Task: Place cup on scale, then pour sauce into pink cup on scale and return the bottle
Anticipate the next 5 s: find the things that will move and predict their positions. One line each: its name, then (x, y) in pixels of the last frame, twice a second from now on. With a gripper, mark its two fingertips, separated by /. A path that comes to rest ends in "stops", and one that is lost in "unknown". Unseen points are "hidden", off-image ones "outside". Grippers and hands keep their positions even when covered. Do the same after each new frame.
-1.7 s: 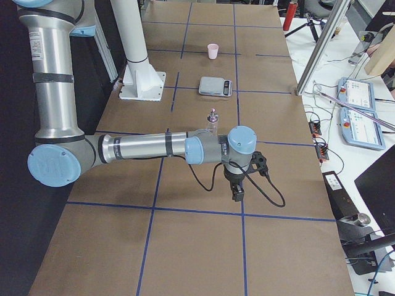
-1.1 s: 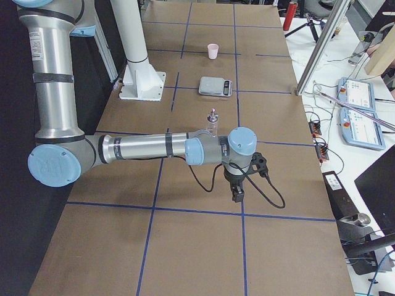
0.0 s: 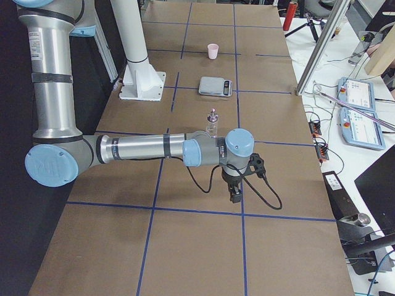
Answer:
pink cup: (213, 51) (213, 51) (213, 51) (213, 51) (213, 51) (213, 51) (214, 51) (215, 51) (216, 51) (216, 60) (215, 69)
robot's left gripper: outside/(222, 0) (223, 9)/(219, 12) (218, 28)/(217, 32) (218, 35)/(216, 39) (217, 39)/(215, 44) (216, 41)/(214, 46) (214, 45)/(212, 50) (213, 49)/(213, 50) (216, 48)/(216, 48) (216, 57)/(216, 57) (215, 68)/(215, 69)

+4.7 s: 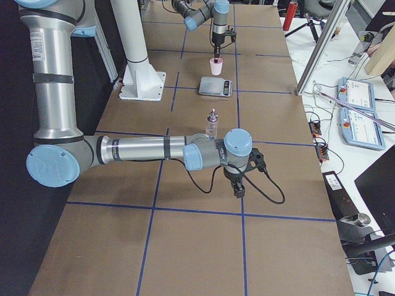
pink cup: (216, 67) (215, 71) (214, 75) (214, 78) (214, 78) (214, 78) (214, 78) hidden (214, 78) stops
robot's left gripper: (216, 63)/(216, 63) (215, 71)/(215, 71) (214, 74)/(214, 74) (213, 74)/(213, 75) (213, 74)/(213, 76) (213, 68)/(213, 71) (215, 54)/(215, 57) (217, 51)/(217, 53) (218, 48)/(217, 50) (220, 44)/(220, 46) (225, 41)/(224, 43)
robot's right gripper: (228, 174)/(236, 193) (228, 173)/(236, 192) (228, 170)/(236, 189) (227, 170)/(236, 189) (227, 170)/(236, 189) (230, 164)/(238, 183) (227, 135)/(233, 152) (212, 107)/(215, 124) (198, 99)/(199, 114) (194, 106)/(195, 119) (195, 111)/(195, 124)

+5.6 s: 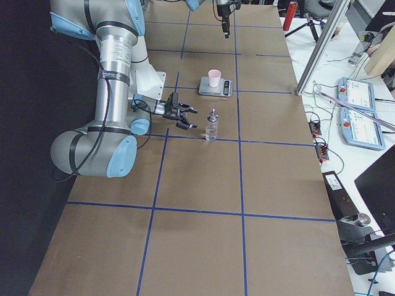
robot's right gripper: (198, 114)/(197, 126) (198, 116)/(198, 130) (198, 116)/(198, 128) (199, 115)/(199, 127) (202, 119)/(202, 130) (205, 118)/(205, 130) (209, 118)/(209, 130) (211, 120)/(211, 131) (213, 119)/(213, 131) (214, 121)/(214, 132) (216, 123)/(216, 133)

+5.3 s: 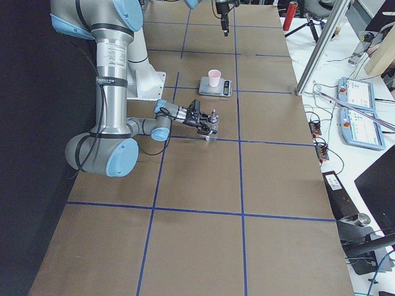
clear glass sauce bottle: (212, 127) (216, 115) (218, 100) (217, 90) (217, 80) (218, 80) (220, 83) (222, 85) stops
robot's left gripper: (227, 34)/(226, 37) (226, 33)/(225, 36) (228, 31)/(227, 34) (233, 25)/(231, 28) (235, 22)/(233, 26) (234, 22)/(232, 26) (233, 22)/(231, 26) (232, 20)/(229, 25) (232, 17)/(229, 21) (230, 9)/(227, 14) (227, 8)/(224, 13)
robot's right gripper: (217, 124)/(217, 132) (221, 110)/(222, 117) (223, 95)/(224, 102) (220, 82)/(222, 87) (220, 80)/(223, 81) (222, 83)/(225, 80) (223, 87)/(226, 81) (225, 88)/(227, 81) stops

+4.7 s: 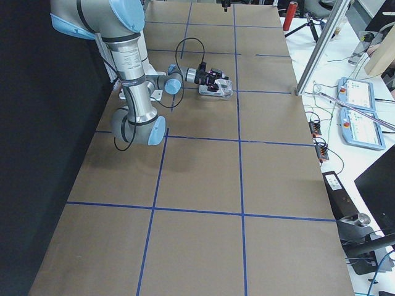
clear glass sauce bottle: (223, 84) (223, 83) (224, 82) (224, 80) (224, 79) (224, 81) (223, 82) (222, 85) (220, 92) (216, 103) (213, 114)
robot's right gripper: (226, 89)/(229, 80) (227, 88)/(229, 78) (227, 87)/(229, 77) (227, 84)/(229, 74) (228, 82)/(229, 71) (227, 81)/(229, 72) (226, 83)/(228, 78) (225, 85)/(227, 85) (224, 91)/(226, 93) (218, 105)/(220, 111) (216, 114)/(216, 122)

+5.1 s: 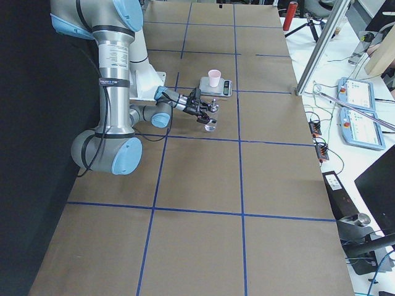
robot's right gripper: (217, 114)/(216, 123) (219, 116)/(218, 125) (219, 118)/(219, 126) (219, 118)/(219, 127) (219, 119)/(218, 128) (219, 120)/(218, 129) (218, 118)/(217, 131) (217, 117)/(216, 129) (214, 116)/(213, 128) (205, 116)/(205, 128) (194, 124)/(194, 137)

